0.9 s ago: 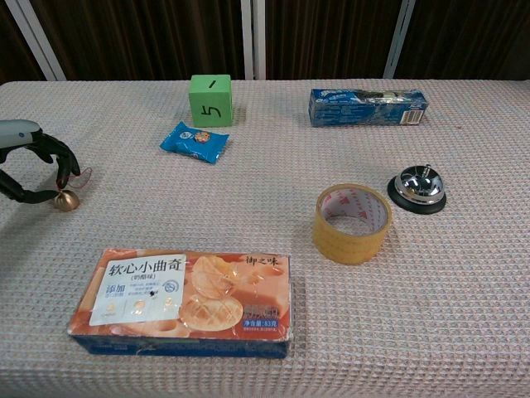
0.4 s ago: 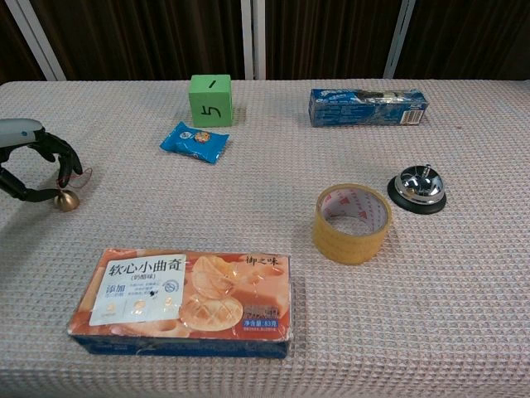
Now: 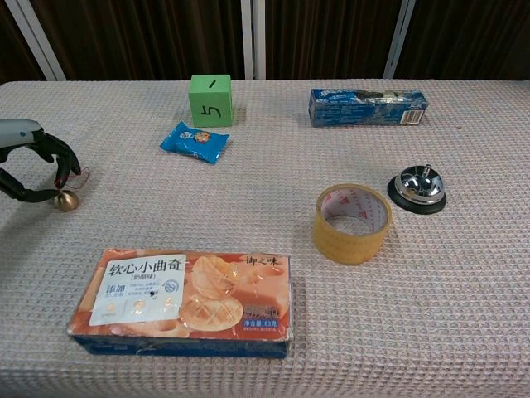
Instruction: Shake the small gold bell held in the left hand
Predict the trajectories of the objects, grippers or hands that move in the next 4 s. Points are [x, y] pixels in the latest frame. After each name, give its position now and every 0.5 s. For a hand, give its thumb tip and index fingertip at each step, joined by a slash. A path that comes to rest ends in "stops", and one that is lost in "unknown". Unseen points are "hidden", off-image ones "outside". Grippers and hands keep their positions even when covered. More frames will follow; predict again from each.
small gold bell: [66, 201] [67, 201] [70, 183] [57, 160] [54, 157] [63, 151] [53, 148] [52, 148] [72, 180]
left robot hand: [59, 192]/[60, 187] [60, 192]/[60, 190] [61, 174]/[60, 172] [48, 153]/[47, 150] [46, 148]/[44, 145] [53, 141]/[50, 138] [44, 137]/[41, 134] [41, 137]/[38, 133] [63, 171]/[61, 167]

